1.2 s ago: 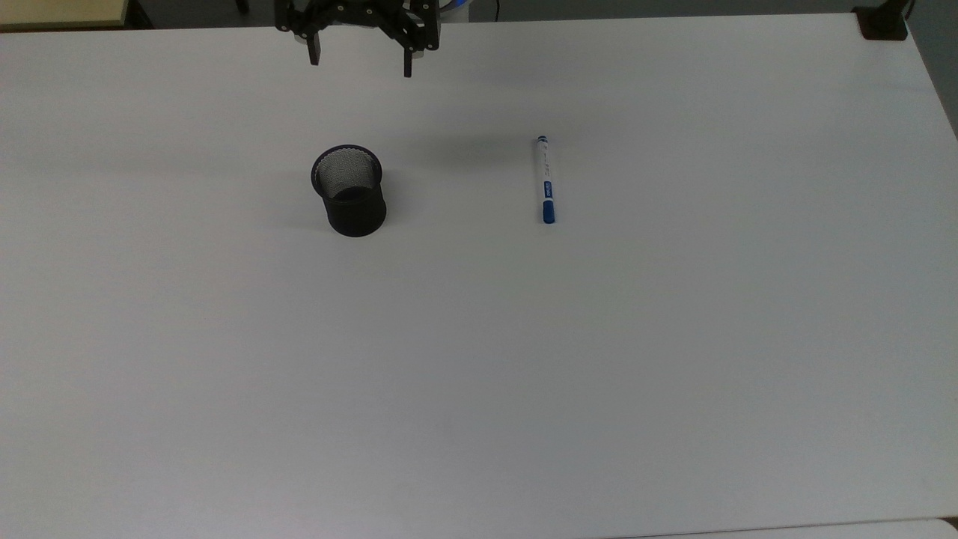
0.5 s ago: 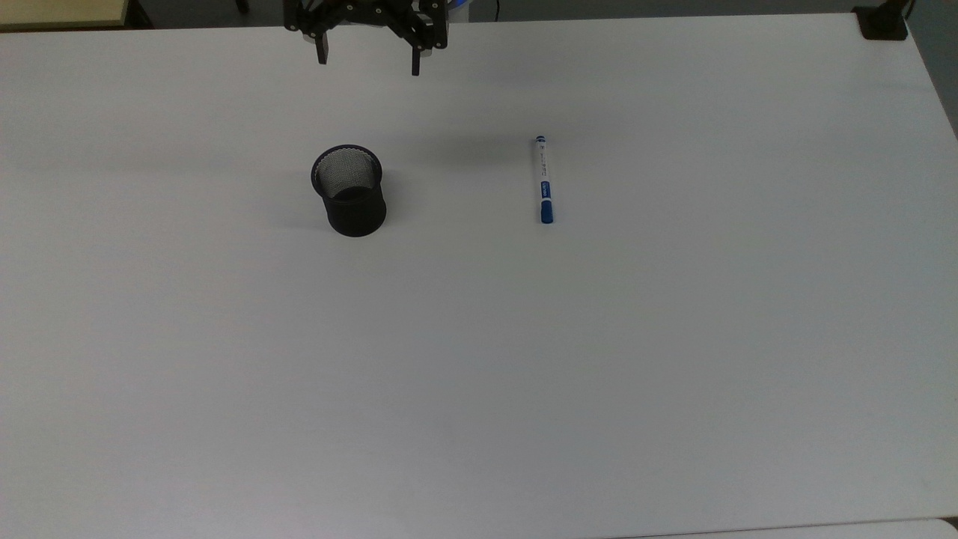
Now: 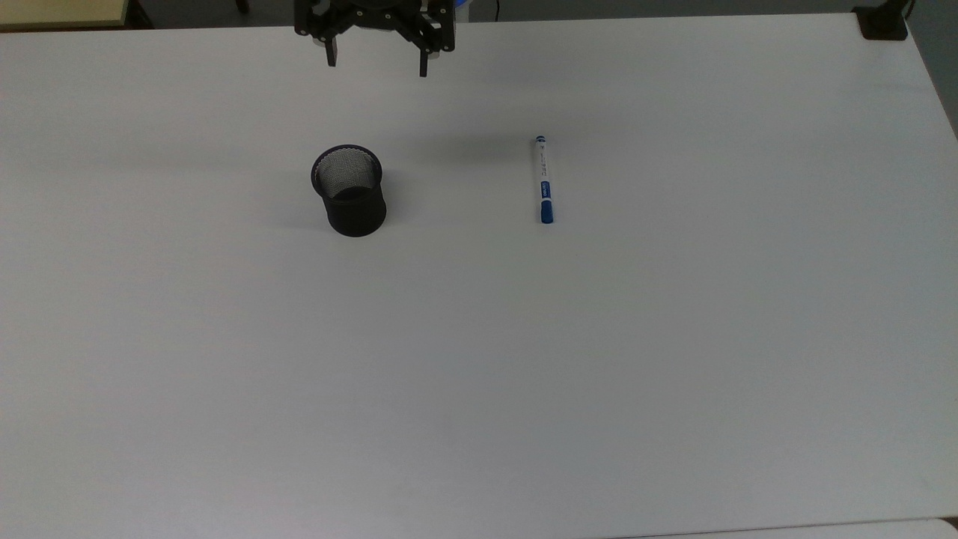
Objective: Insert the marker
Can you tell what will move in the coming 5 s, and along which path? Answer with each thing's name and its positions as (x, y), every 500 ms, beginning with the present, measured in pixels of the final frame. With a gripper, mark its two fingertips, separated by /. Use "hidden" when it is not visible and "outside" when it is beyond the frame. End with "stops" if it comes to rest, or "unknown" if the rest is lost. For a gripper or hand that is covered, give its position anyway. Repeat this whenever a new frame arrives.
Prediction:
blue and white marker: (545, 180) (545, 180) (545, 180) (545, 180) (547, 180) (544, 183) (469, 177) (347, 168) (315, 177) (332, 181) (352, 184)
gripper: (337, 59)/(421, 71) (402, 77)/(479, 80) (488, 137)/(555, 133) (522, 194)/(572, 193) (541, 205)/(561, 205) (546, 208)/(557, 208) (476, 195)/(489, 197) (326, 185)/(340, 190) (280, 200)/(293, 204) (308, 203)/(321, 207) (337, 203)/(361, 208)

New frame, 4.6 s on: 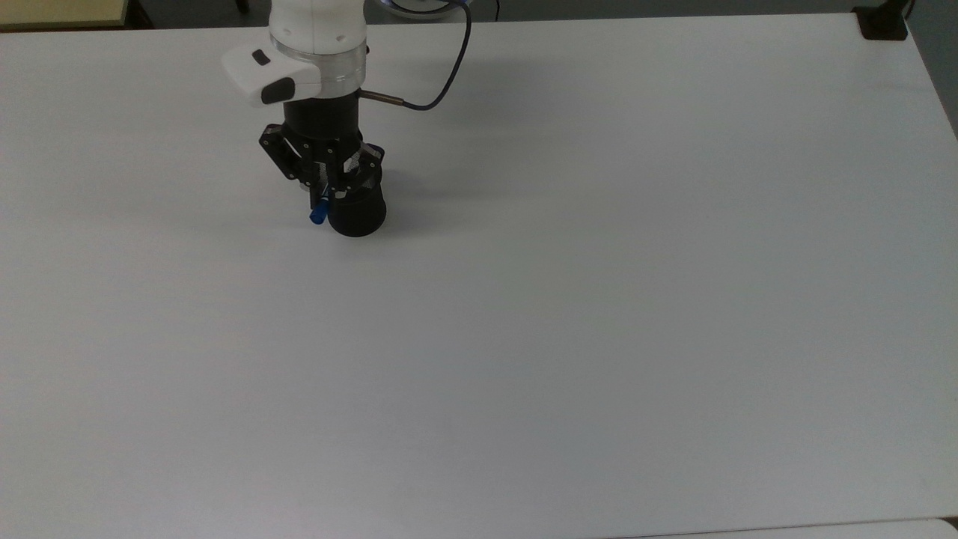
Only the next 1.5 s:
gripper: (314, 203)/(328, 207) (332, 201)/(368, 208) (318, 169)/(392, 185) (392, 79)/(472, 90)

